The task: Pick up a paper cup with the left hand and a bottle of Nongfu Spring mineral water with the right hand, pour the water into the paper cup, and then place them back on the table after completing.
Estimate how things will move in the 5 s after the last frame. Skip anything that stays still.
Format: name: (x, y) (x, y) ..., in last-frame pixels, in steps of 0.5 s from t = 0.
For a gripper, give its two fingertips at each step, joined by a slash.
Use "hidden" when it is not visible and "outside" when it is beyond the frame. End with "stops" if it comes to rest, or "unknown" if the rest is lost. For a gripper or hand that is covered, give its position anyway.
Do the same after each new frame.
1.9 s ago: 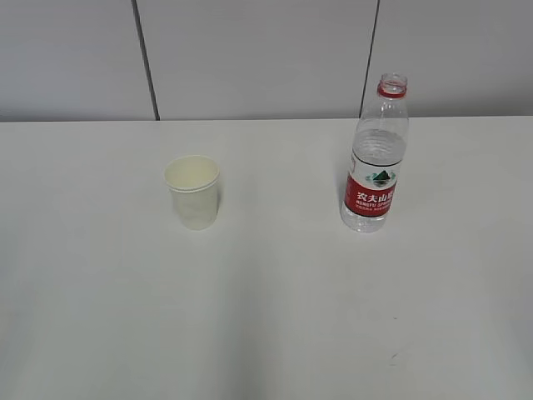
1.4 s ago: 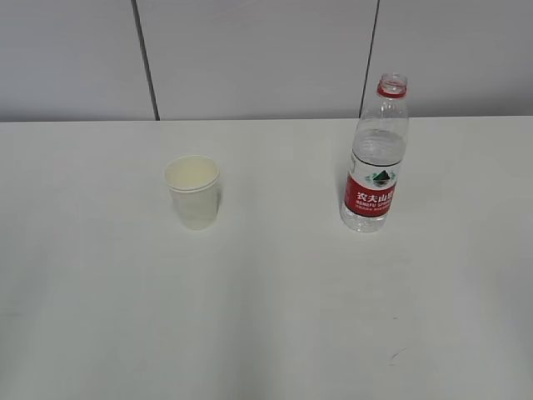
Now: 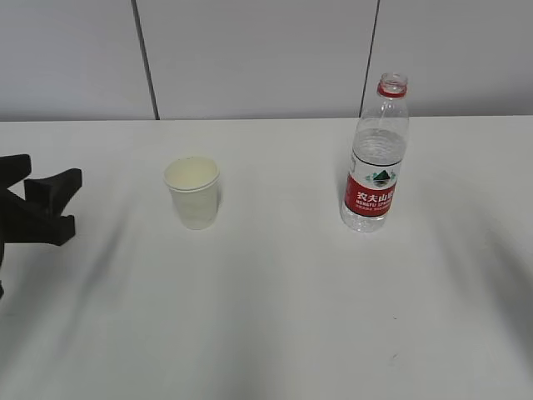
white paper cup: (193, 193) (193, 193) (193, 192) (196, 189) (199, 187) (200, 186) (200, 185) (201, 184) (201, 184) (201, 184) (210, 190)
robot's left gripper: (37, 166)/(73, 175) (94, 209)/(123, 222) (131, 210)/(163, 221) (182, 197)/(213, 208) (192, 185)/(222, 195) (196, 185)/(217, 192) (197, 185)/(218, 192) (197, 185)/(218, 192) (197, 185)/(218, 192) (197, 185)/(218, 192) (203, 187)/(223, 196)
robot's right gripper: outside (531, 148)/outside outside outside (530, 138)/outside (513, 151)/outside (462, 166)/(506, 157) (404, 199)/(449, 190) (374, 182)/(413, 171) (342, 178)/(377, 167) (345, 177)/(371, 168)

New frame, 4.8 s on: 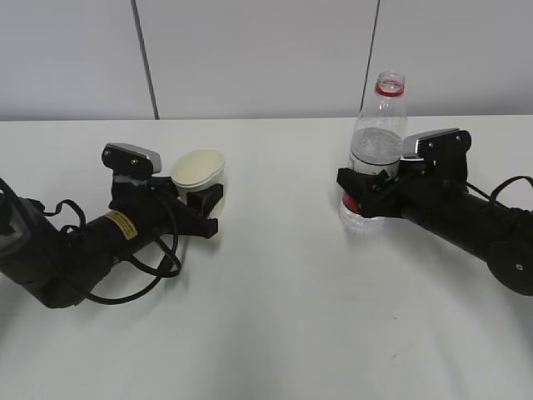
white paper cup: (201, 184) (220, 197) (239, 209) (254, 212) (265, 211) (278, 220) stops
clear water bottle with red label: (374, 157) (371, 158) (369, 159) (367, 160) (363, 158) (354, 153) (353, 154) (355, 149) (360, 145) stops
robot's left gripper: (197, 185)/(218, 192) (214, 193)/(233, 203) (240, 209)/(258, 221) (253, 204)/(270, 218) (273, 212)/(289, 227) (278, 216)/(295, 232) stops
robot's right gripper: (343, 176)/(374, 167) (345, 177)/(370, 169) (345, 177)/(369, 168) (342, 182)/(365, 171) (344, 183)/(367, 168) (338, 175)/(358, 154) (339, 178)/(355, 151) (342, 170)/(356, 140) (352, 165)/(362, 134) (357, 166)/(364, 133) (362, 159)/(368, 127)

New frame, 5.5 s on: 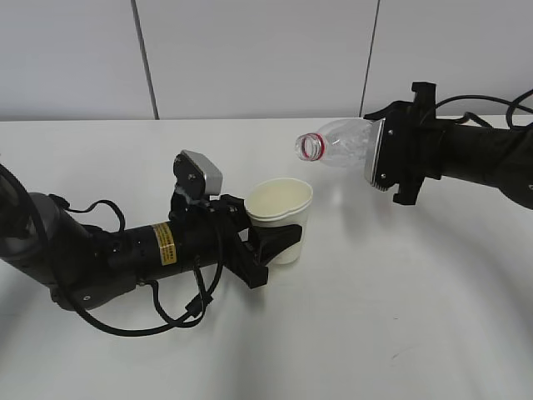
clear water bottle with red label: (365, 142) (366, 142) (356, 142) (356, 143) (357, 143) (357, 143) (357, 139) (357, 136) stops
robot's right gripper: (365, 154)/(370, 121) (366, 153)/(369, 120) (358, 148)/(360, 115) (359, 147)/(360, 115) (362, 146)/(361, 114) (362, 146)/(361, 114) (363, 141)/(363, 109) (363, 138)/(362, 106) stops

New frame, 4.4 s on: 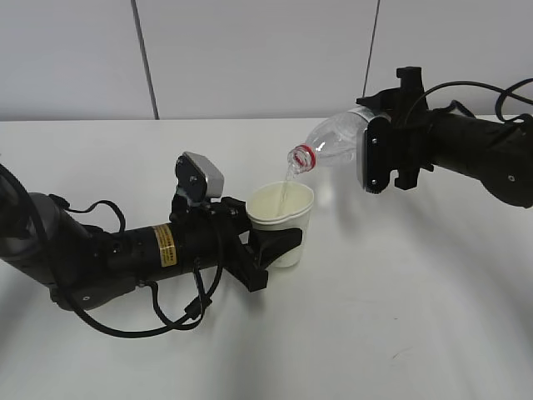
white paper cup: (280, 224) (280, 224) (280, 225) (280, 226) (280, 226) (279, 224) (276, 221) (274, 217) (273, 215) (253, 205) (213, 191)
clear water bottle with red label: (358, 132) (358, 132) (358, 132) (358, 132) (358, 132) (359, 132) (360, 128) (360, 120) (368, 109) (373, 103) (374, 97)
robot's left gripper: (280, 220)/(296, 236) (280, 220)/(296, 236) (280, 220)/(296, 236) (280, 221)/(296, 237) (280, 221)/(296, 237) (279, 221)/(295, 237) (277, 217)/(293, 232) (274, 213)/(291, 227) (272, 211)/(289, 225) (259, 203)/(276, 215) (210, 185)/(227, 194)
robot's right gripper: (365, 136)/(365, 104) (365, 136)/(365, 104) (365, 135)/(365, 104) (365, 135)/(364, 104) (365, 135)/(364, 103) (365, 134)/(366, 102) (363, 135)/(368, 102) (360, 137)/(373, 107) (354, 132)/(378, 112) (353, 127)/(379, 117) (352, 124)/(379, 115)

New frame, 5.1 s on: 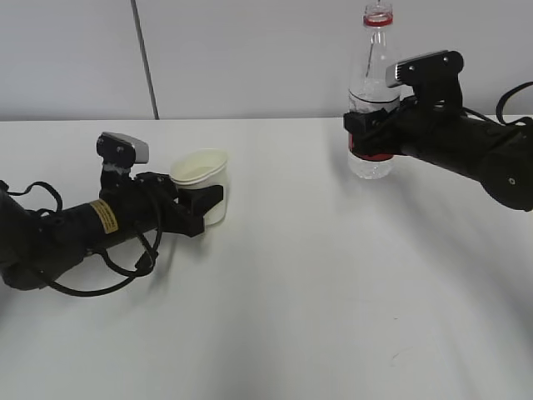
white paper cup: (202, 188) (170, 179) (157, 173) (155, 176) stops
clear water bottle with red label: (374, 95) (373, 94) (373, 94) (373, 94) (373, 94) (373, 93) (373, 93) (367, 113) (362, 133) (359, 138) (359, 138)
robot's left gripper: (198, 184)/(216, 192) (166, 175)/(185, 182) (155, 171)/(175, 177) (154, 175)/(174, 181) (154, 176)/(175, 182) (146, 179)/(176, 186) (129, 188)/(162, 196) (117, 180)/(151, 190) stops
robot's right gripper: (351, 121)/(378, 111) (351, 120)/(378, 111) (351, 120)/(378, 111) (351, 120)/(378, 111) (351, 119)/(378, 110) (351, 119)/(378, 110) (351, 119)/(377, 110) (344, 129)/(370, 121) (338, 150)/(362, 144) (336, 157)/(360, 152) (336, 157)/(360, 152)

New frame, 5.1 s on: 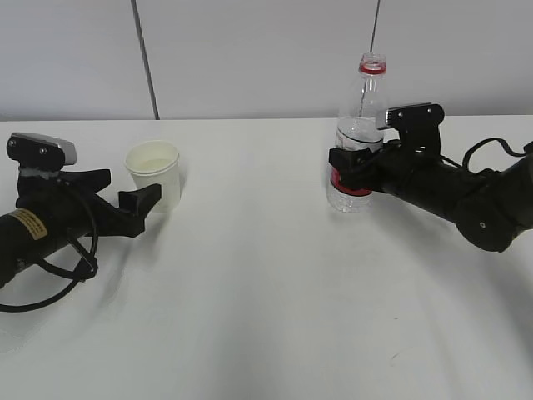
clear water bottle with red label: (359, 138) (360, 140) (365, 139) (367, 139) (366, 140) (376, 142) (386, 144) (379, 144) (361, 143) (358, 145) (355, 146)
robot's right gripper: (335, 157)/(360, 152) (332, 164)/(365, 156) (341, 166)/(372, 158) (341, 166)/(373, 159) (339, 176)/(374, 166) (355, 183)/(389, 174) (365, 191)/(395, 184) (368, 191)/(399, 184) (342, 191)/(369, 185) (337, 193)/(368, 184) (339, 201)/(372, 188)

